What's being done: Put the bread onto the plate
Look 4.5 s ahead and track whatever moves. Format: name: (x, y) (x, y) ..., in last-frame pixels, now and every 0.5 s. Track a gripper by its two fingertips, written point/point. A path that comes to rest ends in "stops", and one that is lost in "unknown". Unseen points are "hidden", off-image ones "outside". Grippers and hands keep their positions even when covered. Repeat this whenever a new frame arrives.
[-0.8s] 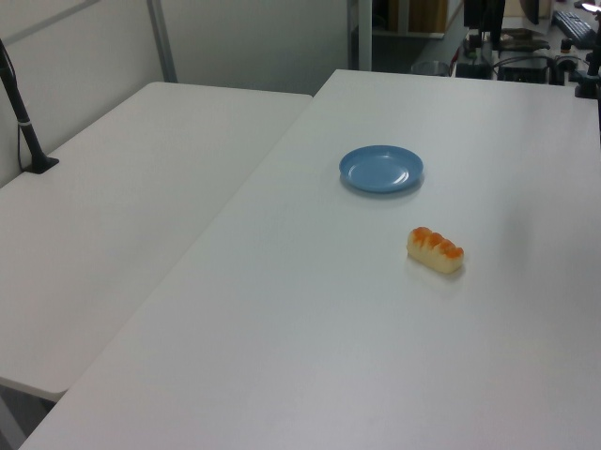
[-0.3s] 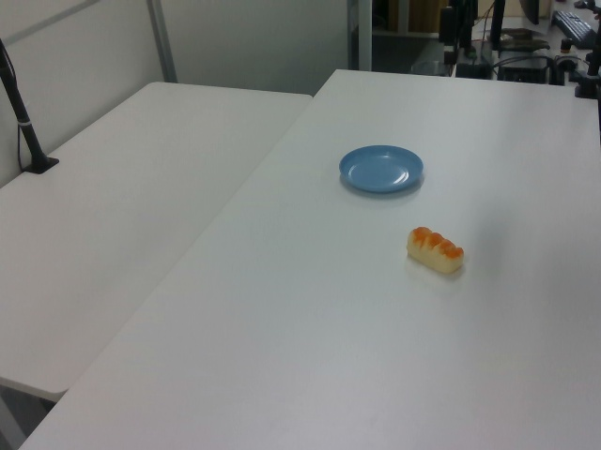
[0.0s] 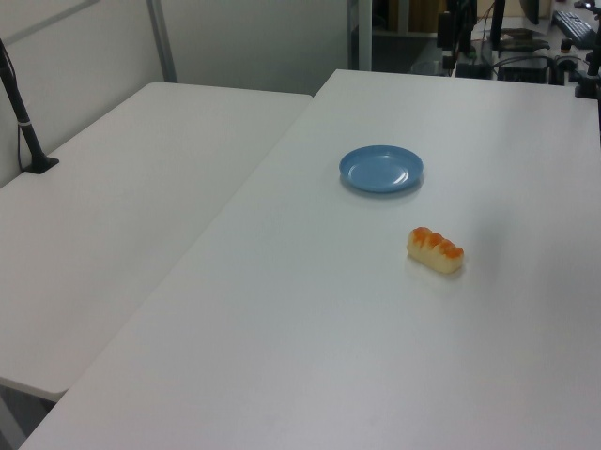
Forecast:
golden bread roll: (435, 250) (435, 250) (435, 250) (435, 250) (436, 250) (431, 240) (421, 184) (408, 143) (385, 160) (381, 162)
gripper: (465, 53)/(450, 69) (464, 59)/(449, 75) (443, 94)/(419, 110) (432, 178)/(410, 198) (445, 233)/(423, 258) (441, 244)/(430, 257) (420, 178)/(416, 181) (415, 137)/(408, 142) (392, 156)/(376, 166) (404, 116)/(376, 130)

